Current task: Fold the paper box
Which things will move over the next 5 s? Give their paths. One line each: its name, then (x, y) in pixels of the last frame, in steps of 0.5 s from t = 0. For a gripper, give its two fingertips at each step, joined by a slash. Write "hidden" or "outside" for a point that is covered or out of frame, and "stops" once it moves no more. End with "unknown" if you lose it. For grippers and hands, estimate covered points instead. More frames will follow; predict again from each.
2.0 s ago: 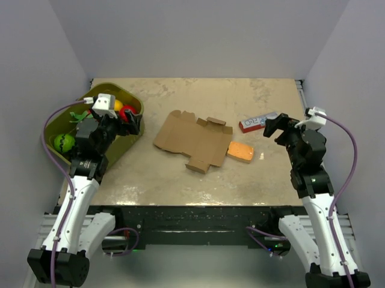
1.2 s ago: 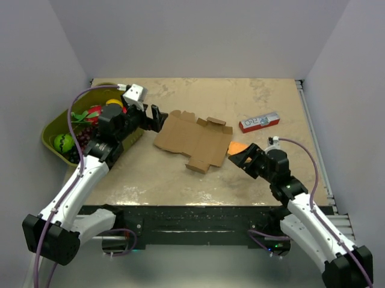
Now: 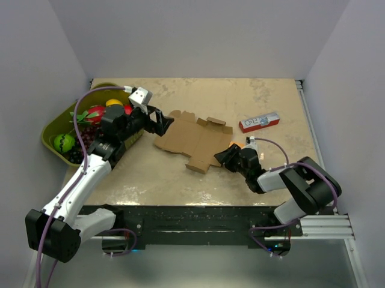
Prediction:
brown cardboard box: (194, 139) (189, 126) (183, 114) (185, 127) (186, 134) (186, 138) (186, 142) (188, 144) (191, 145) (194, 149) (199, 150)
robot's left gripper: (156, 108)/(173, 118) (159, 109)/(175, 120) (154, 99)/(171, 116) (154, 93)/(174, 112) (164, 96)/(182, 114) (170, 104)/(179, 115) (171, 111)/(177, 117) (172, 111)/(177, 117) (173, 115)/(173, 115) (167, 122)/(167, 122) (171, 125)/(171, 125)
robot's right gripper: (215, 155)/(220, 159) (214, 146)/(214, 146) (210, 116)/(210, 116) (213, 130)/(213, 129) (213, 133)/(213, 133) (214, 136)/(214, 136) (218, 138)/(218, 138) (218, 138)/(218, 138) (219, 140)/(222, 137) (211, 119)/(225, 119) (206, 115)/(221, 115)

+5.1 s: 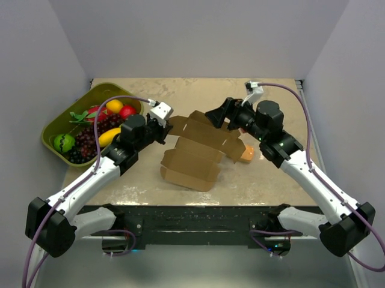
brown cardboard box: (200, 151) (200, 154) (198, 156) (193, 162) (191, 164) (195, 165) (197, 160) (199, 160) (201, 159) (203, 160) (207, 162)
robot's left gripper: (173, 125)/(173, 125) (175, 127)/(175, 127) (175, 127)/(175, 127) (176, 132)/(176, 132) (176, 133)/(176, 133) (175, 134)/(175, 134) (176, 131)/(176, 131) (178, 132)/(178, 132) (178, 131)/(178, 131) (179, 134)/(179, 134) (181, 137)/(181, 137)
robot's right gripper: (206, 113)/(222, 111) (209, 121)/(220, 115) (212, 126)/(214, 125) (207, 140)/(209, 139) (203, 147)/(206, 145) (201, 148)/(214, 141) (197, 142)/(208, 147) (204, 127)/(210, 139) (216, 125)/(216, 139) (221, 128)/(221, 140) (218, 136)/(218, 138)

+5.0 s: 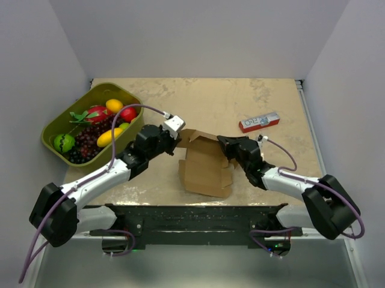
brown cardboard box: (208, 163) (216, 165) (216, 164) (216, 164) (217, 164) stops
robot's left gripper: (181, 138)/(181, 138) (173, 134)/(184, 145) (181, 143)/(189, 156) (186, 140)/(193, 151) (181, 139)/(192, 154) (157, 143)/(174, 152) (176, 161)/(186, 170) (185, 159)/(192, 166) (189, 156)/(195, 162) (191, 152)/(198, 156) (190, 143)/(198, 147)

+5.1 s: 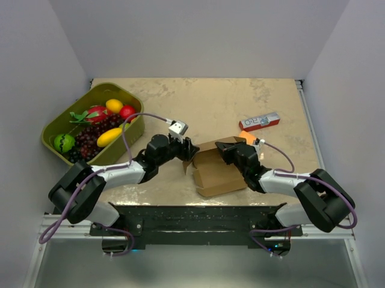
brown cardboard box: (219, 166) (220, 167) (222, 169) (224, 172) stops
robot's left gripper: (191, 143)/(199, 148) (178, 141)/(193, 149) (168, 150)/(183, 155) (175, 162)/(187, 169) (192, 177)/(200, 182) (206, 175)/(211, 178) (205, 184)/(207, 185) (204, 183)/(209, 185) (184, 157)/(194, 162) (171, 162)/(181, 164) (189, 160)/(196, 164)
robot's right gripper: (216, 143)/(216, 143) (217, 143)/(217, 143) (223, 147)/(223, 147) (226, 148)/(226, 148) (227, 148)/(227, 149) stops

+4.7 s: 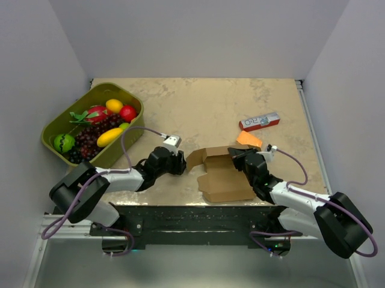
brown cardboard box: (225, 172) (228, 173) (229, 173) (230, 175) (233, 176) (233, 177) (233, 177) (231, 177) (228, 176) (216, 174) (204, 175)
robot's left gripper: (180, 161)/(187, 163) (193, 163)/(199, 167) (197, 161)/(204, 168) (202, 161)/(207, 168) (206, 164)/(211, 171) (205, 163)/(211, 170) (207, 161)/(215, 168) (209, 162)/(213, 164) (208, 160)/(209, 161) (196, 155)/(197, 156) (186, 156)/(187, 157)
robot's right gripper: (229, 149)/(229, 149) (229, 149)/(229, 149) (229, 149)/(229, 149) (232, 152)/(232, 152) (234, 155)/(234, 155) (235, 155)/(235, 156) (235, 156)/(235, 156) (235, 156)/(235, 156) (234, 156)/(234, 157) (230, 155)/(238, 165) (220, 152)/(234, 152)

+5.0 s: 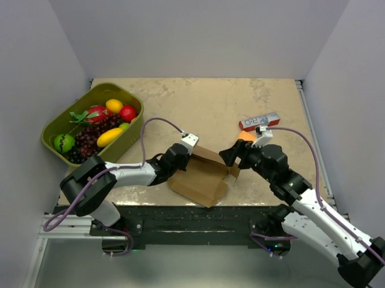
brown cardboard box: (203, 175) (201, 178) (200, 179) (200, 180) (199, 181) (199, 181) (199, 180) (198, 180) (197, 179) stops
robot's right gripper: (220, 153)/(235, 152) (212, 172)/(227, 165) (205, 172)/(220, 163) (206, 167)/(215, 163) (207, 166)/(211, 164) (208, 166)/(211, 164) (207, 165)/(210, 164) stops

